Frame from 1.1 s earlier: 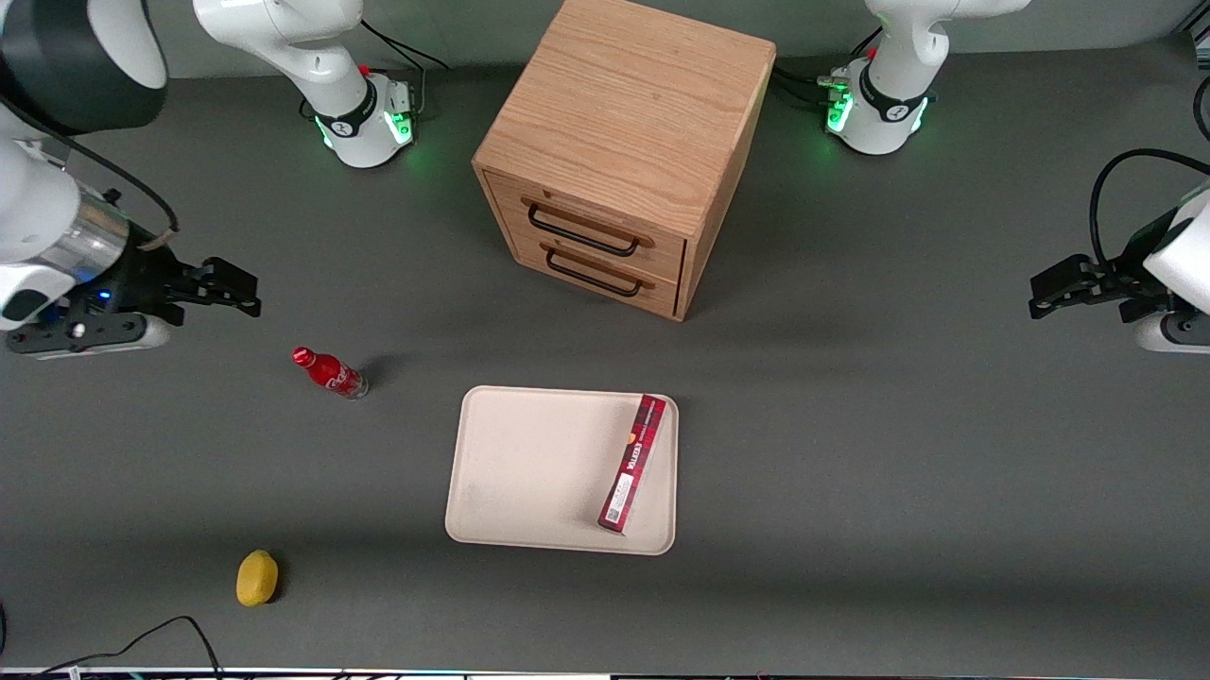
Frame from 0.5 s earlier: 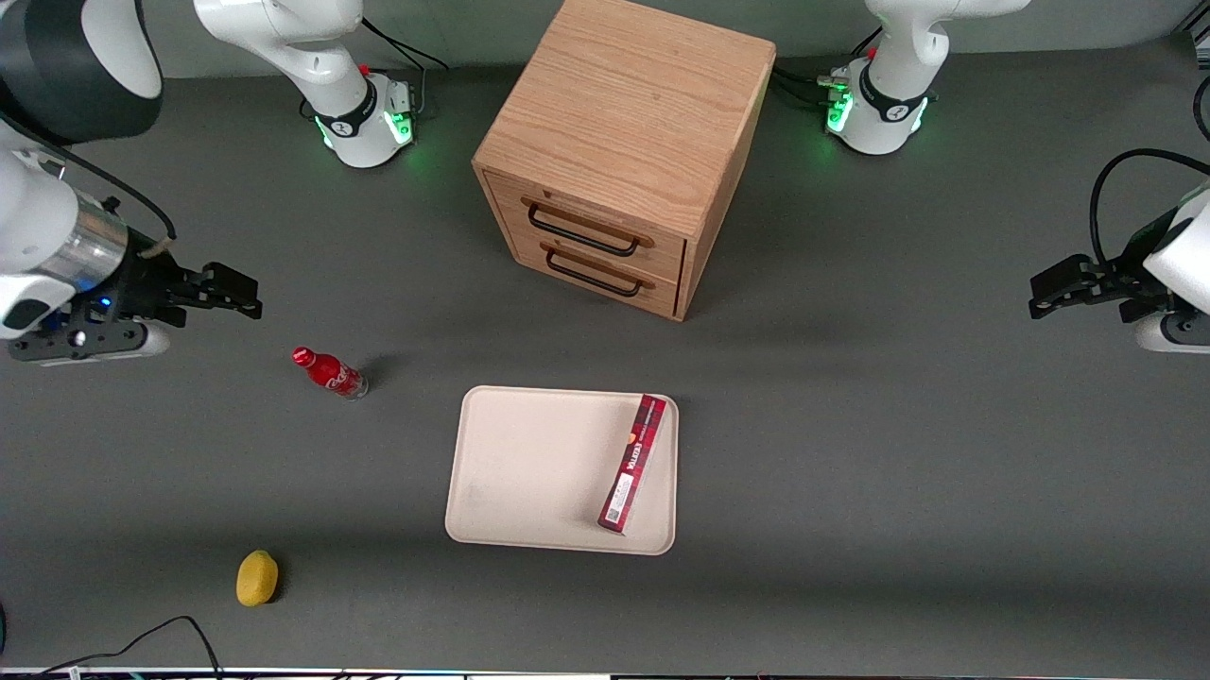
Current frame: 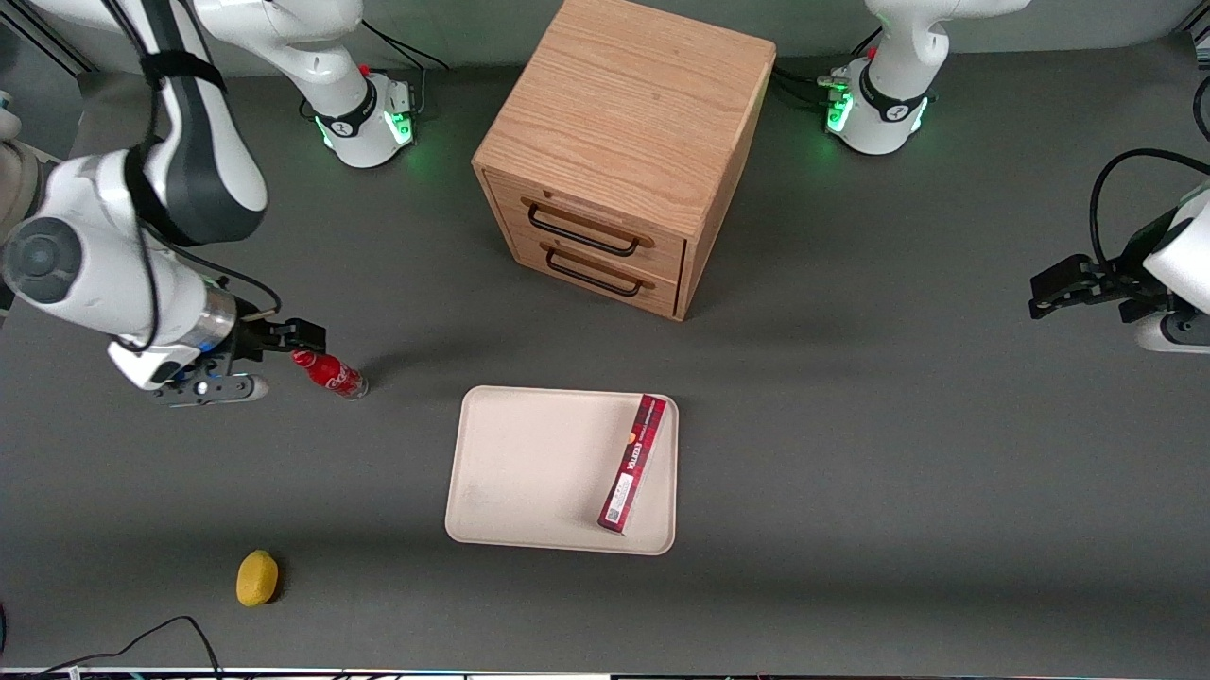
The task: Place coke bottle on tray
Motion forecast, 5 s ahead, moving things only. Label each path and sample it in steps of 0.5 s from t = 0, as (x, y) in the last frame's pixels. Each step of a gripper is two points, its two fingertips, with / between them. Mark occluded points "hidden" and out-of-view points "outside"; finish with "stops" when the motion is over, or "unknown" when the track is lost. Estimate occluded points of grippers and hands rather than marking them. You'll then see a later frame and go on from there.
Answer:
red coke bottle: (333, 374) (333, 374) (330, 371) (327, 368) (323, 365) (254, 307) (337, 365) (448, 456) (458, 490) (467, 501) (467, 501)
gripper: (262, 354)/(320, 349) (256, 346)/(311, 338) (264, 355)/(316, 347) (295, 358)/(312, 355) (284, 349)/(302, 346) (194, 281)/(217, 277) (298, 354)/(321, 352) (416, 442)/(436, 441) (427, 476)/(446, 477) (422, 487)/(462, 488) (338, 414)/(399, 418)

